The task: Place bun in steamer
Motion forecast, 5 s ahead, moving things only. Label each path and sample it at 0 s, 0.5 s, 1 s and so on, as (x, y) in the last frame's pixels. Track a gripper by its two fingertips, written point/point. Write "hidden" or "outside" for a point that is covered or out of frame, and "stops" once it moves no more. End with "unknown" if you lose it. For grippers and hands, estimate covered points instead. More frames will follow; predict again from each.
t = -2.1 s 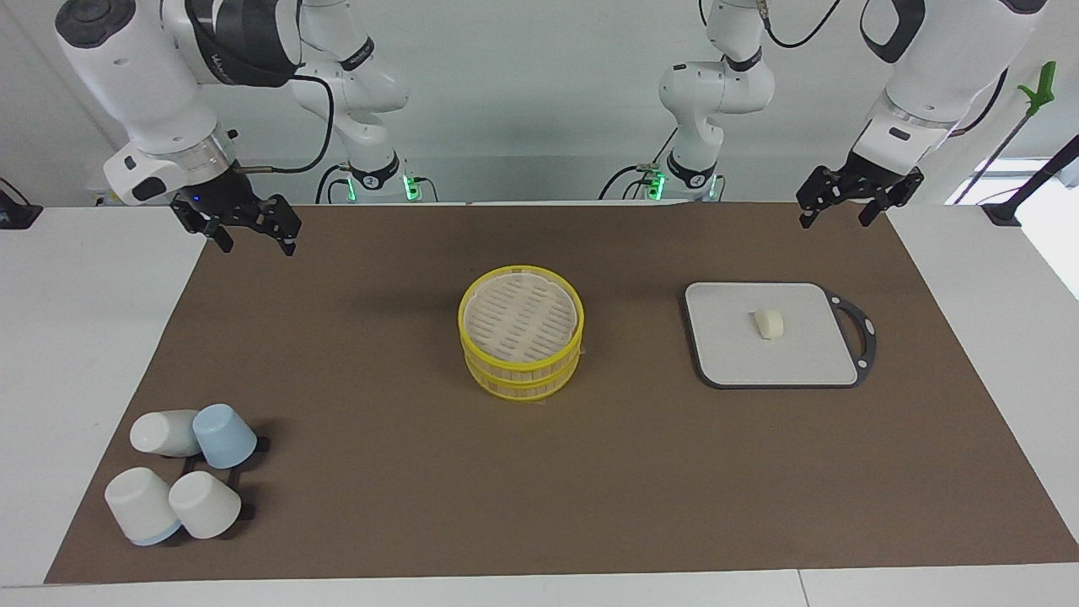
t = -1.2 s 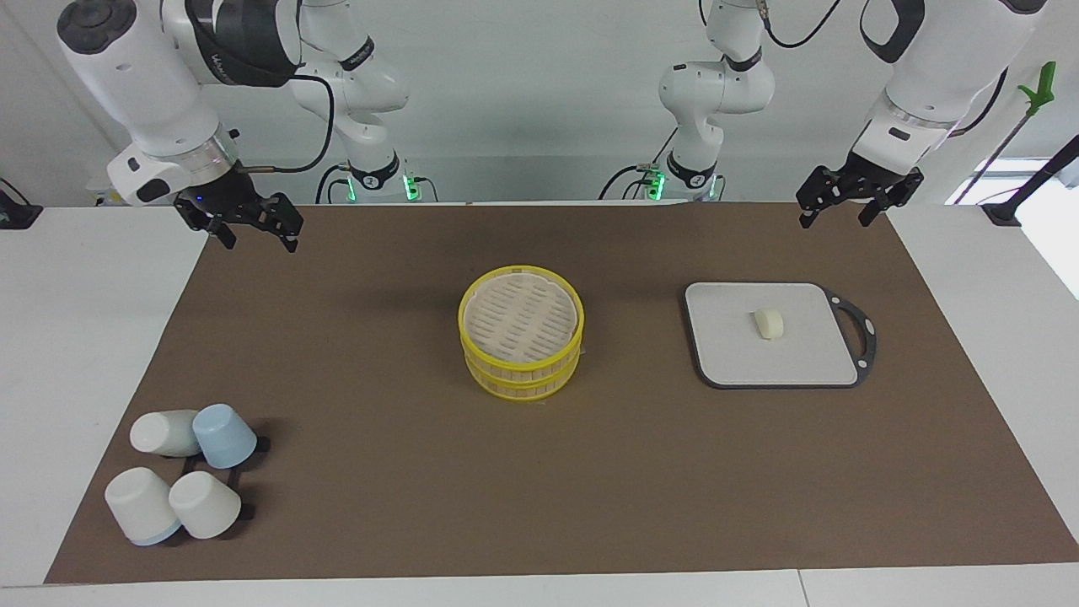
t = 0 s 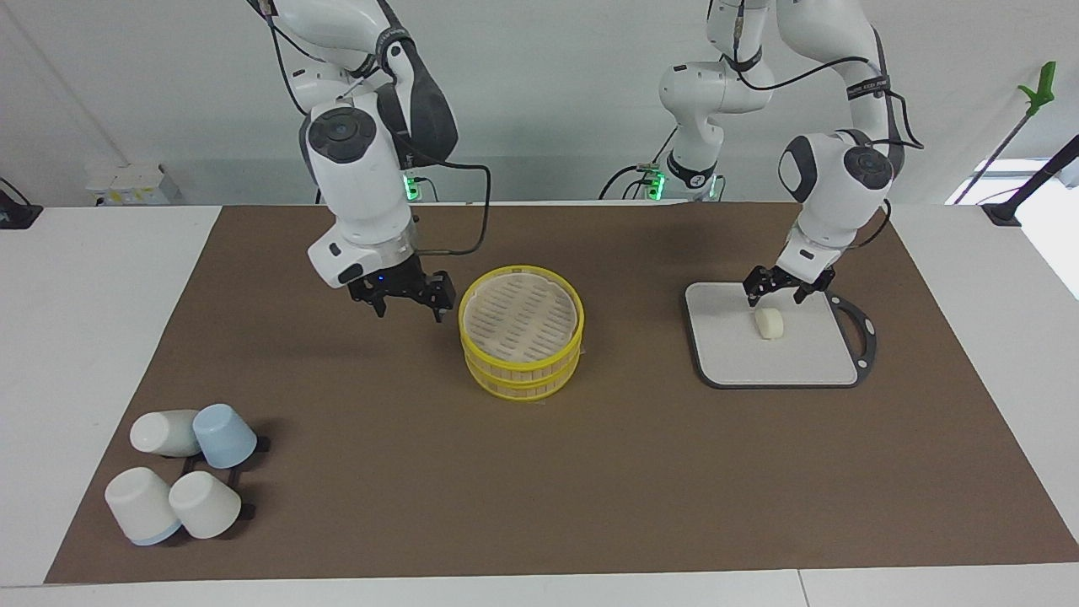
white bun: (769, 322) (769, 322) (769, 322) (769, 325) (769, 325) (775, 323) (789, 309) (786, 292) (712, 291) (583, 299) (526, 321)
yellow-rimmed bamboo steamer lid: (521, 322) (521, 322) (521, 322) (521, 322) (521, 322) (520, 322) (515, 324) (446, 343) (342, 370) (313, 374) (292, 384)
robot's left gripper: (754, 304)/(797, 301) (749, 322)/(790, 318) (749, 323)/(785, 320) (756, 324)/(774, 323) (757, 324)/(774, 323) (762, 325)/(776, 324) (778, 306)/(793, 304) (788, 284)/(804, 284) (705, 288)/(720, 285) (571, 299)/(587, 298) (514, 322)/(528, 321)
robot's right gripper: (382, 313)/(435, 319) (462, 340)/(514, 346) (522, 338)/(571, 346) (548, 322)/(597, 327) (550, 317)/(597, 319) (555, 319)/(589, 321) (576, 321)/(580, 321) (503, 350)/(508, 350) (384, 358)/(390, 357) (386, 357)/(391, 357) (365, 362)/(371, 361)

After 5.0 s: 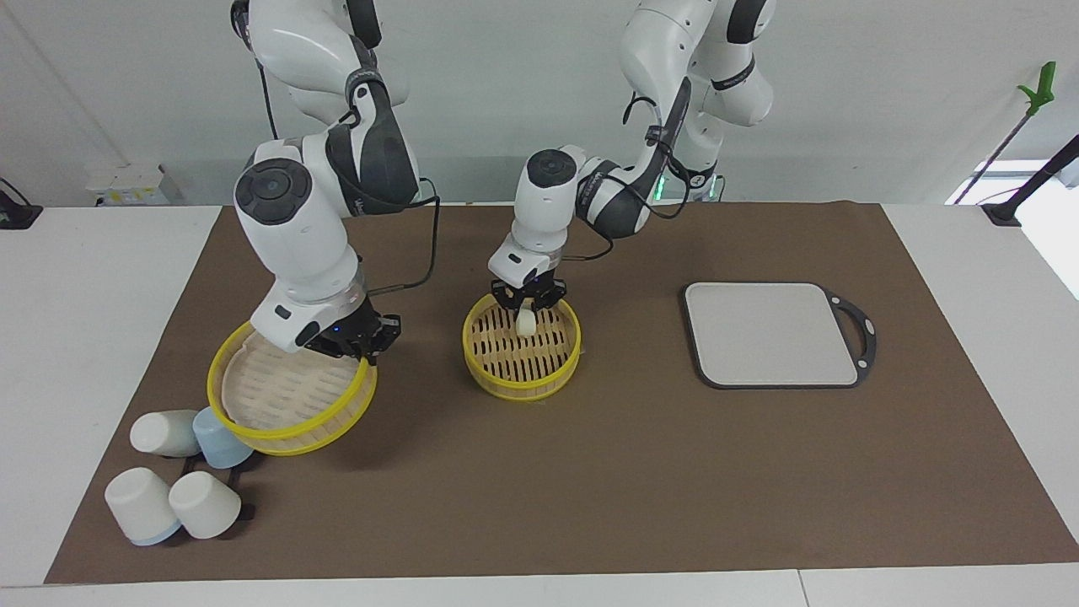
yellow-rimmed bamboo steamer lid: (292, 384) (295, 383) (296, 382) (315, 376) (410, 351) (486, 345) (504, 343) (516, 327) stops
robot's left gripper: (515, 321)/(529, 321) (507, 328)/(527, 327) (497, 325)/(541, 321) (550, 318)/(595, 308) (643, 298)/(691, 289) (752, 262)/(802, 257) (786, 223)/(837, 220) (795, 217)/(847, 214) (810, 231)/(864, 227) stops
robot's right gripper: (365, 362)/(371, 361) (368, 361)/(374, 361) (369, 361)/(375, 360) (388, 359)/(394, 359) (495, 338)/(500, 338) (552, 353)/(557, 353) (564, 349)/(569, 349) (573, 337)/(578, 337) stops

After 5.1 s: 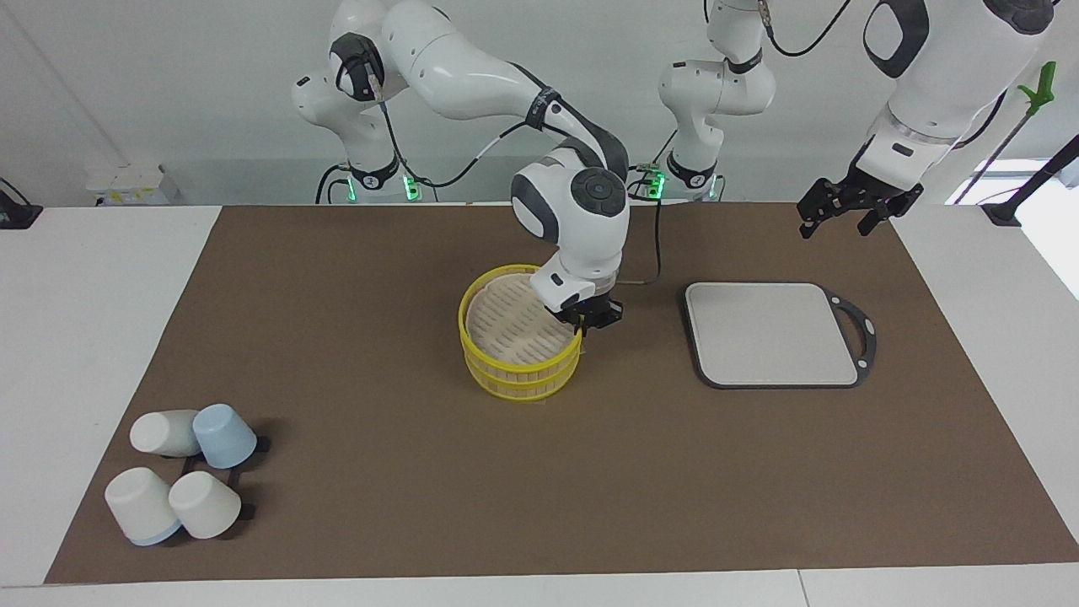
robot's right gripper: (577, 334)/(582, 335) (576, 334)/(582, 335) (515, 341)/(560, 347) (401, 345)/(459, 345) (295, 309)/(358, 312) (250, 267)/(311, 271) (244, 279)/(302, 280) (234, 273)/(292, 275) (236, 262)/(293, 265) (228, 262)/(285, 265) (226, 263)/(284, 264)

